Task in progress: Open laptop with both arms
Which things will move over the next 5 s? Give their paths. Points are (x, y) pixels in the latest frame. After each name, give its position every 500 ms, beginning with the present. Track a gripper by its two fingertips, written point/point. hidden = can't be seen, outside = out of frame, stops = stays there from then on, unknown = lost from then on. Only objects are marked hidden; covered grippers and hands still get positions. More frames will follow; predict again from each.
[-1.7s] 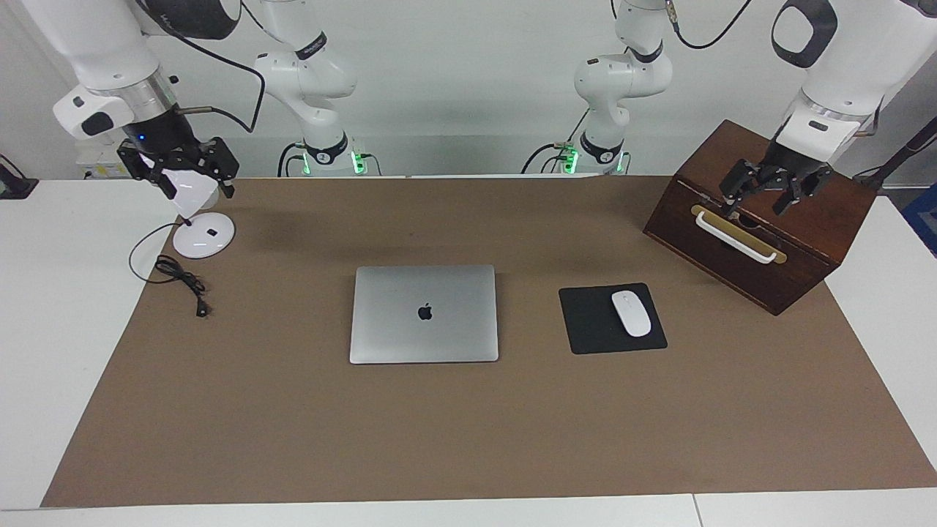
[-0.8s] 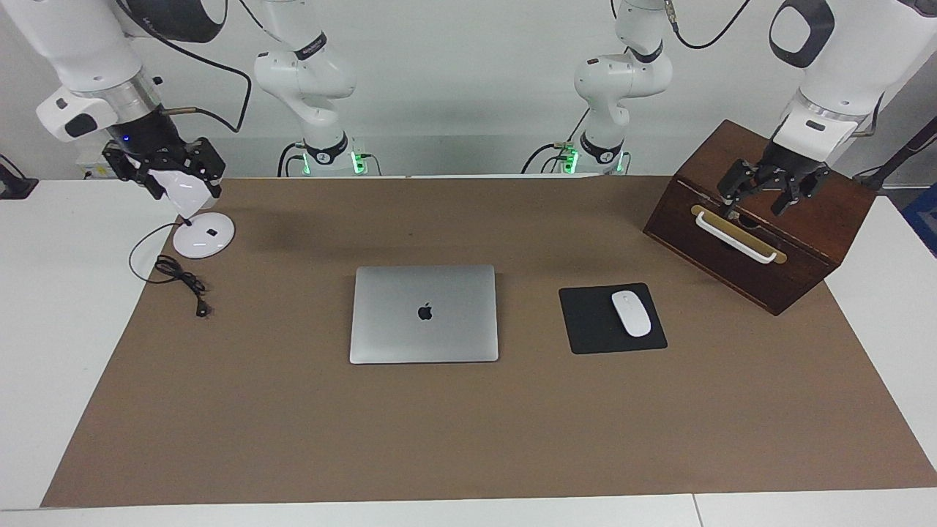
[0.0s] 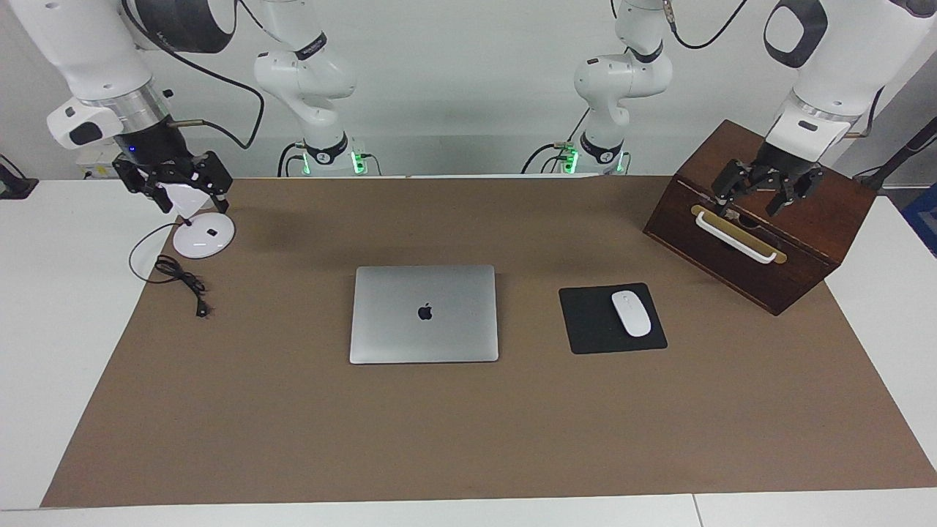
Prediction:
robot's left gripper: (722, 211)/(770, 211) (730, 215)/(765, 213) (751, 221)/(751, 221) (746, 228)/(746, 228) (690, 246)/(690, 246) (624, 249)/(624, 249) (573, 233)/(574, 233) (539, 225)/(539, 226) (521, 238)/(522, 238) (508, 248)/(508, 248) (502, 256)/(502, 256)
robot's right gripper: (171, 209)/(223, 210) (202, 218)/(246, 217) (218, 228)/(258, 227) (252, 236)/(287, 238) (301, 238)/(325, 245) (330, 241)/(347, 249) (363, 253)/(377, 261) (397, 253)/(406, 259) (414, 248)/(422, 257) (418, 246)/(423, 258) (419, 250)/(426, 264)

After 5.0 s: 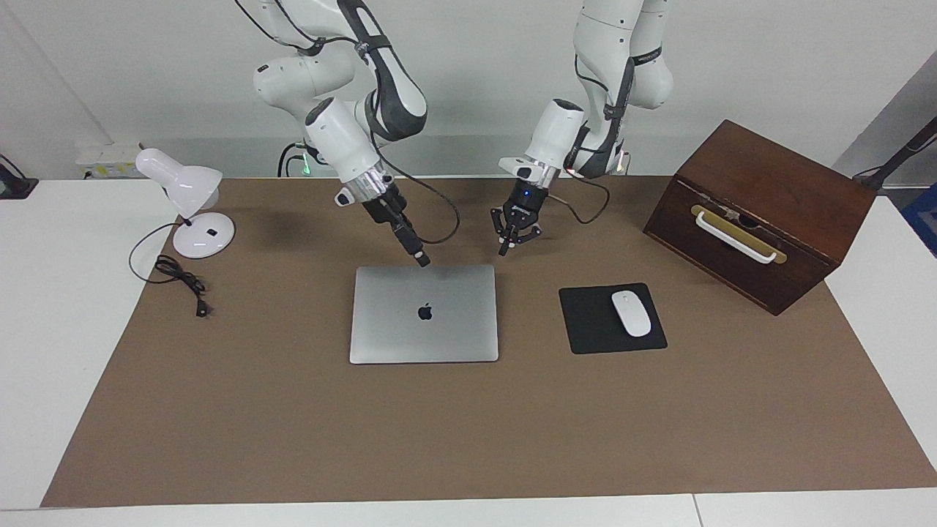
robot's left gripper: (502, 256)/(502, 256) (492, 264)/(492, 264) (488, 267)/(489, 267) (486, 271)/(486, 272) stops
robot's right gripper: (419, 250)/(426, 264) (419, 255)/(427, 271) (417, 258)/(426, 274) (413, 264)/(422, 280) (413, 267)/(422, 282) (433, 267)/(441, 280) (435, 275)/(443, 287) (441, 286)/(448, 296) (440, 303)/(443, 311) (419, 321)/(421, 328) (412, 339)/(413, 348)

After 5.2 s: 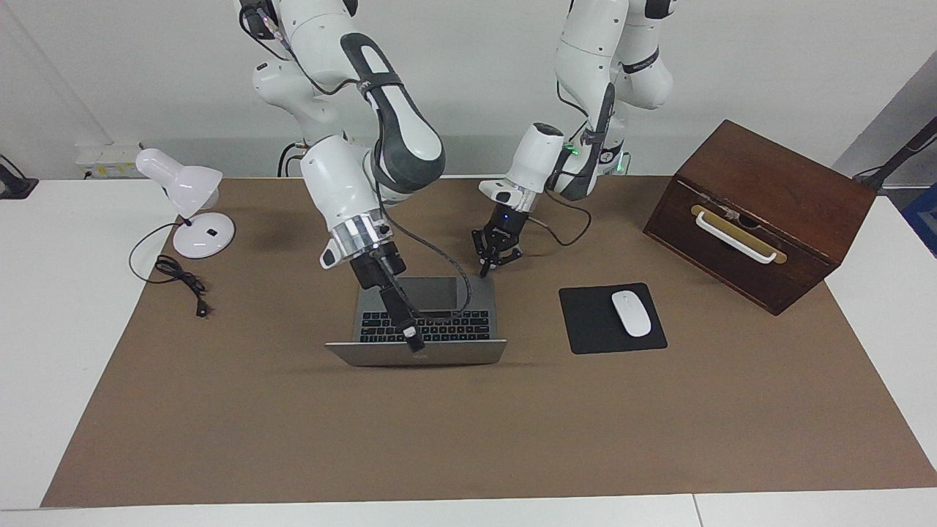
robot's left gripper: (483, 277)/(483, 277) (483, 277)/(483, 277) (483, 277)/(483, 277) (489, 275)/(490, 275) (508, 259)/(508, 259) (547, 241)/(547, 241) (576, 219)/(591, 223) (626, 206)/(668, 211) (686, 196)/(728, 195) (725, 193)/(767, 191) (727, 212)/(770, 208)
robot's right gripper: (417, 340)/(419, 349) (437, 325)/(442, 330) (395, 317)/(412, 320) (255, 256)/(293, 256) (174, 204)/(226, 206) (191, 192)/(243, 191) (213, 193)/(266, 191) (210, 192)/(264, 190) (207, 190)/(261, 187) stops

